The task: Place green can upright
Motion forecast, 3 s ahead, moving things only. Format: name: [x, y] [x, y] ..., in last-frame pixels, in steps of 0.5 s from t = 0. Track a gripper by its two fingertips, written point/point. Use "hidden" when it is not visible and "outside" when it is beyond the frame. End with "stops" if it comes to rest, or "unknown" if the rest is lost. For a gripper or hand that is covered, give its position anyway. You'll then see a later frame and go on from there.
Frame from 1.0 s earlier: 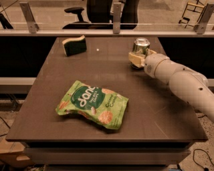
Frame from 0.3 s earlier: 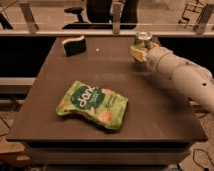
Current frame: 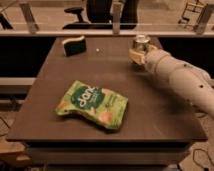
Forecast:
green can: [140, 50] [141, 51] [141, 52] [142, 53] [142, 54] [141, 54] [139, 54]
robot gripper: [130, 52]/[150, 48] [130, 54]/[150, 50] [131, 55]/[150, 51] [131, 56]/[151, 52] [131, 56]/[151, 53] [130, 56]/[150, 53] [127, 56]/[149, 53]

